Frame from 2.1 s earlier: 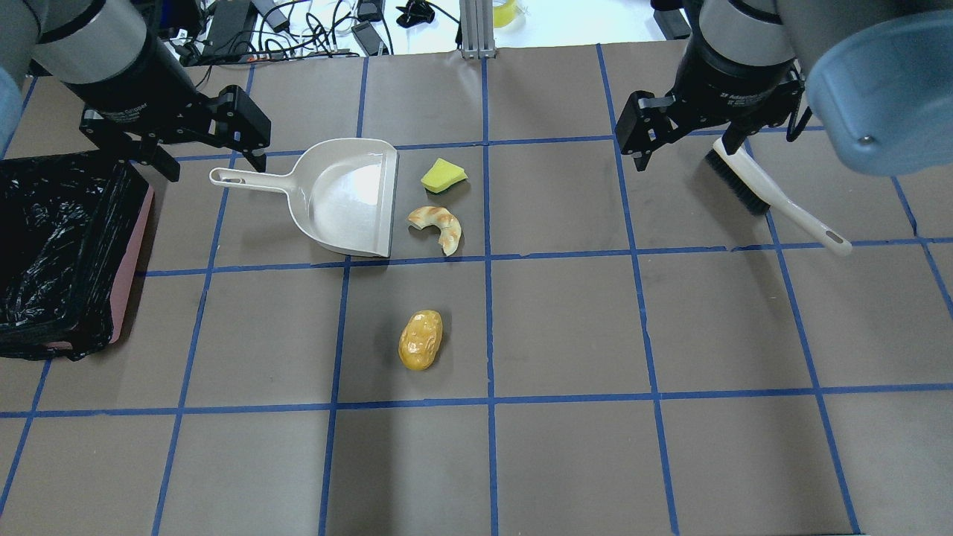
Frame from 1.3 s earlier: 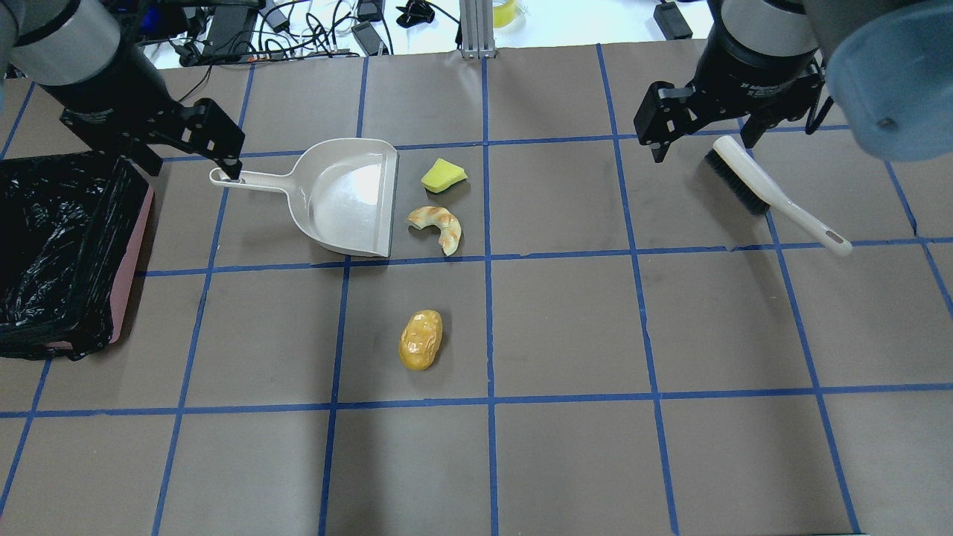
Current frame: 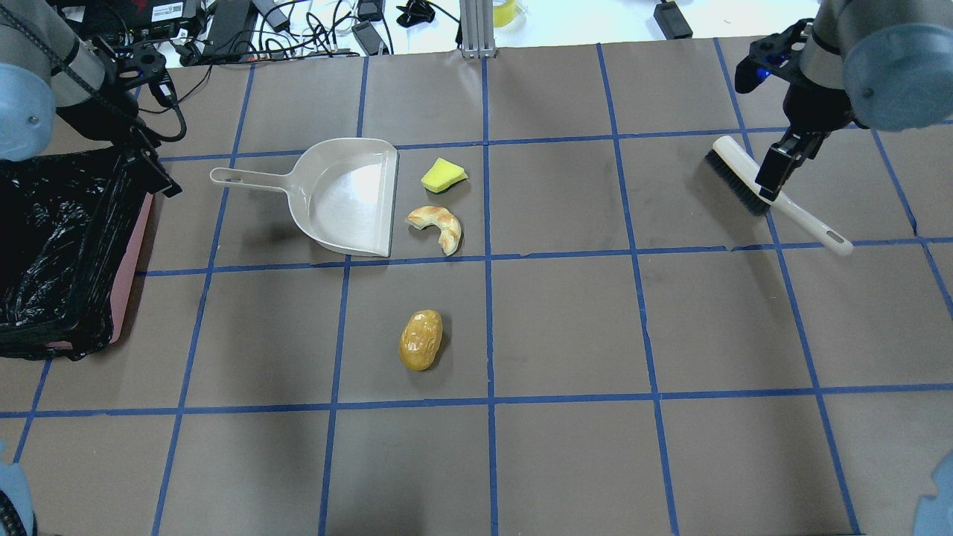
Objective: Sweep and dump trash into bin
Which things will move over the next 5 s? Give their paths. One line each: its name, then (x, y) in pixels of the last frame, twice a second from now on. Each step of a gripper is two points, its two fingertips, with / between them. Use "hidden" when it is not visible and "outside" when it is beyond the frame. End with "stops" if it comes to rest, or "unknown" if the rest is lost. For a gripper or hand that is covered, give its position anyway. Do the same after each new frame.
white hand brush with black bristles: (768, 191) (768, 191) (768, 191) (768, 191) (760, 197) (748, 181) (639, 213) (527, 231) (452, 234) (396, 234) (366, 233)
croissant: (438, 226) (438, 226) (438, 226) (438, 226) (438, 226) (438, 226) (438, 226) (438, 226) (418, 220) hidden hidden
robot's left gripper: (178, 150)/(186, 195) (228, 152)/(228, 195) (253, 153)/(251, 194) (259, 164)/(256, 199) (260, 178)/(259, 193) (258, 186)/(256, 201) stops
robot's right gripper: (788, 212)/(817, 174) (795, 245)/(820, 209) (799, 250)/(822, 218) (810, 244)/(823, 227) (815, 237)/(824, 227) (790, 232)/(804, 223) (668, 263)/(685, 257) (524, 284)/(540, 281) (453, 290)/(468, 290) (393, 288)/(408, 289) (336, 281)/(352, 283)

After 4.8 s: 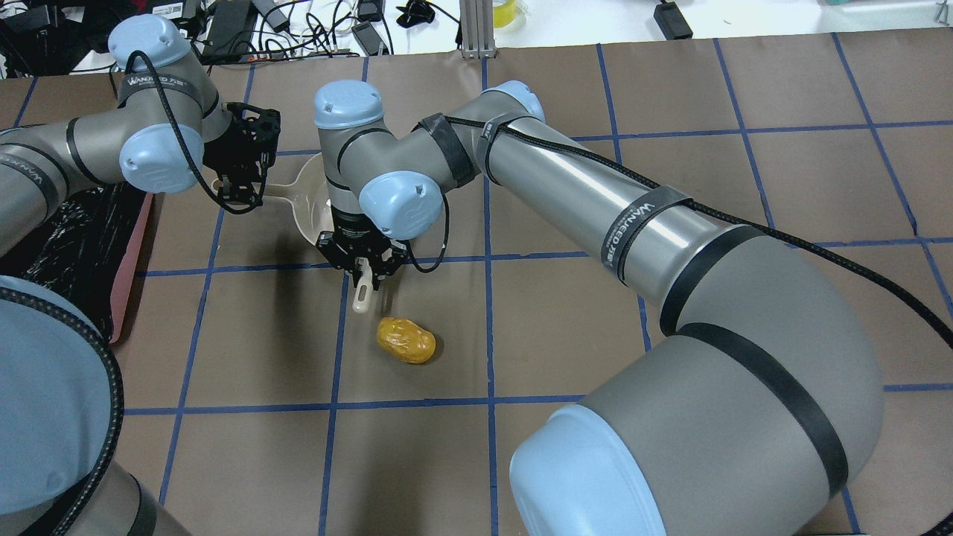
white hand brush with black bristles: (369, 234) (363, 231) (356, 229) (332, 233) (318, 237) (317, 250) (306, 285) (288, 323) (305, 310) (316, 285) (314, 268)
yellow and green sponge: hidden hidden hidden hidden hidden (362, 211) (366, 219) hidden hidden hidden (347, 234)
robot's right gripper: (360, 285)/(375, 287) (331, 281)/(347, 284) (342, 284)/(359, 286) (322, 288)/(340, 291) (283, 297)/(302, 303) (253, 310)/(271, 318) (250, 345)/(270, 354) (227, 394)/(247, 402) (238, 389)/(259, 396) (268, 343)/(287, 350) (259, 328)/(277, 336)

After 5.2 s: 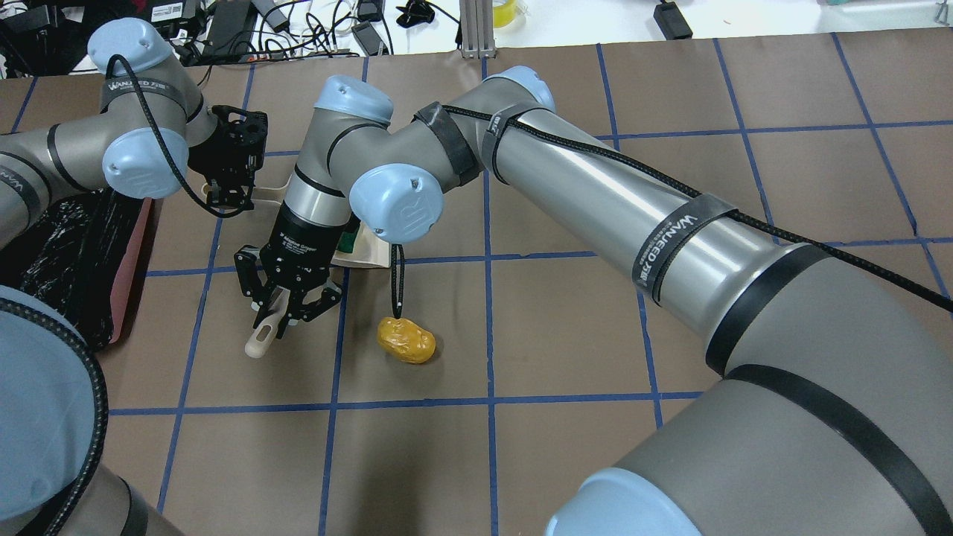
white dustpan: (328, 205) (328, 205) (328, 205) (328, 205) (326, 206) (322, 213) (318, 243) (313, 276) (310, 301) (310, 306) (303, 304)
white hand brush with black bristles: (314, 268) (308, 268) (307, 256) (310, 235) (319, 221) (376, 232) (431, 280) (467, 345) (451, 394) (426, 403) (399, 390)
yellow and green sponge: (347, 234) (345, 235) hidden hidden hidden (332, 203) (326, 230) (319, 264) (317, 290) stops
croissant: hidden hidden hidden (343, 217) (341, 217) (335, 225) (331, 254) (326, 289) (323, 313) stops
robot's left gripper: (254, 194)/(252, 210) (254, 194)/(252, 210) (253, 194)/(251, 210) (252, 194)/(250, 210) (251, 194)/(249, 209) (249, 197)/(247, 213) (240, 230)/(236, 247) (230, 265)/(225, 284) (228, 286)/(224, 305) stops
robot's right gripper: (254, 331)/(272, 339) (245, 325)/(263, 334) (252, 296)/(271, 304) (280, 291)/(299, 297) (284, 284)/(304, 289) (368, 304)/(388, 304) (439, 370)/(460, 370) (450, 433)/(470, 435) (416, 464)/(435, 468) (396, 457)/(413, 462) (374, 444)/(391, 449)

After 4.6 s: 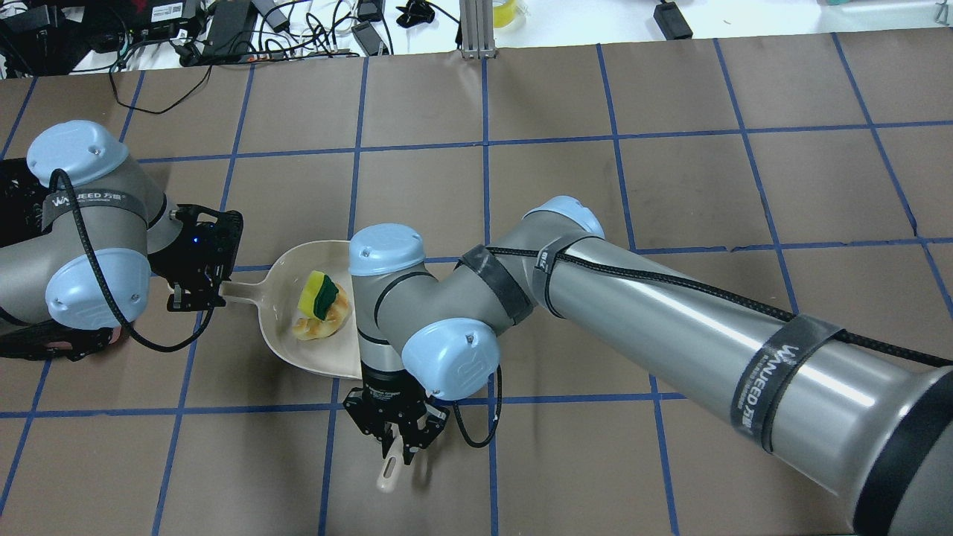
white dustpan: (310, 307) (301, 303) (293, 301) (290, 301) (292, 301) (296, 300) (301, 297) stops
white hand brush with black bristles: (420, 404) (393, 387) (365, 370) (351, 362) (356, 368) (399, 360) (443, 331) (432, 321) (391, 326) (344, 323) (332, 312)
yellow and green sponge: (317, 295) (310, 289) (302, 284) (298, 284) (301, 284) (307, 284) (311, 282) (311, 280) (311, 280) (305, 286) hidden
croissant: (323, 319) (316, 316) (308, 315) (304, 316) (307, 316) (313, 314) (318, 309) (320, 307) (320, 308) hidden hidden
robot's left gripper: (229, 287)/(225, 306) (227, 282)/(222, 301) (210, 282)/(205, 300) (207, 283)/(203, 301) (211, 283)/(207, 302) (217, 284)/(213, 302) (220, 284)/(216, 302) stops
robot's right gripper: (391, 455)/(408, 460) (367, 439)/(384, 444) (334, 419)/(351, 424) (318, 408)/(335, 413) (330, 423)/(348, 428) (404, 410)/(422, 412) (466, 374)/(483, 372) (428, 361)/(443, 359) (368, 375)/(384, 375) (321, 371)/(337, 373) (325, 361)/(342, 362)

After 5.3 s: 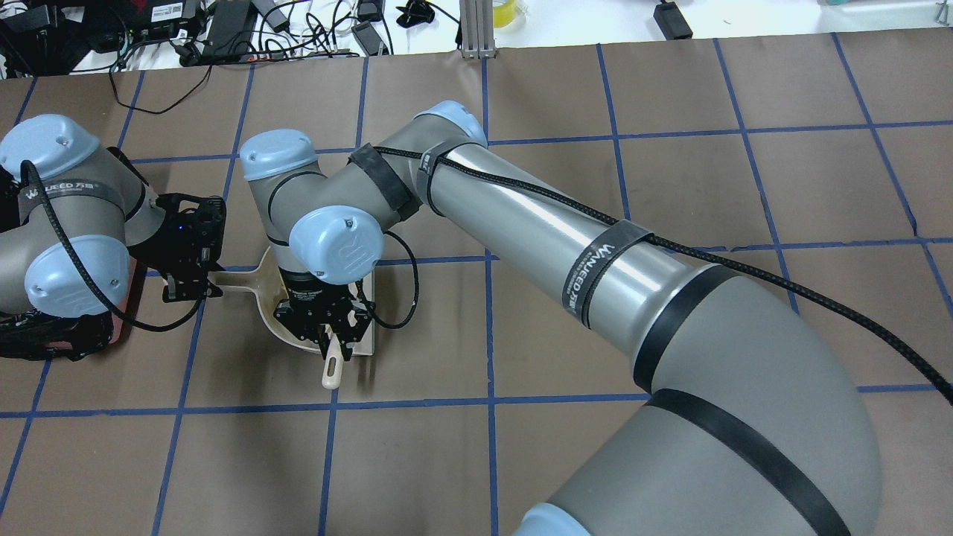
white dustpan: (307, 289) (301, 273) (265, 230) (141, 199) (32, 220) (10, 260) (3, 296) hidden hidden (113, 150) (231, 155)
white hand brush with black bristles: (337, 305) (409, 254) (554, 205) (690, 195) (761, 200) stops
yellow and green sponge: hidden (290, 272) (248, 239) (122, 210) (13, 223) hidden (4, 266) hidden hidden hidden hidden
croissant: hidden (316, 289) (281, 256) (161, 221) (51, 226) hidden (19, 275) (59, 255) (71, 249) stops
yellow-brown potato: hidden (314, 232) (270, 199) (138, 169) (16, 182) hidden (83, 223) stops
robot's left gripper: (225, 277)/(223, 295) (214, 271)/(214, 289) (149, 240)/(151, 257) (8, 243)/(12, 260) outside outside outside outside outside outside (121, 146)/(119, 164)
robot's right gripper: (343, 346)/(360, 346) (435, 289)/(453, 290) (578, 258)/(597, 260) (706, 251)/(725, 251) (777, 256)/(796, 255) (790, 252)/(808, 249) (784, 257)/(801, 255) (774, 246)/(809, 242) (772, 216)/(833, 208) (757, 154)/(830, 144) (690, 151)/(772, 136)

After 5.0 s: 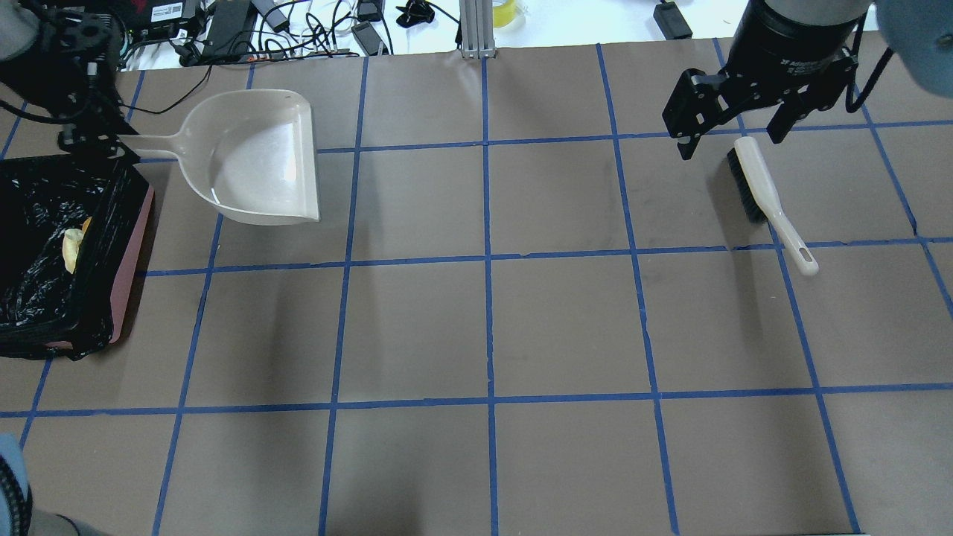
white dustpan: (240, 155) (293, 160) (332, 177) (340, 184) stops
robot's left gripper: (129, 146)/(127, 164) (231, 146)/(228, 162) (262, 159)/(258, 174) (269, 161)/(265, 176) (271, 162)/(265, 182) (269, 126)/(264, 169) (287, 122)/(302, 166) (257, 129)/(297, 170) (218, 146)/(282, 171) (181, 167)/(260, 180) (181, 179)/(264, 180)
robot's right gripper: (688, 154)/(770, 139) (675, 181)/(759, 168) (673, 182)/(758, 169) (673, 182)/(757, 170) (676, 181)/(760, 168) (691, 156)/(777, 139) (689, 147)/(775, 130) (687, 141)/(772, 125) (687, 141)/(772, 126) (685, 148)/(770, 133) (685, 149)/(770, 134)

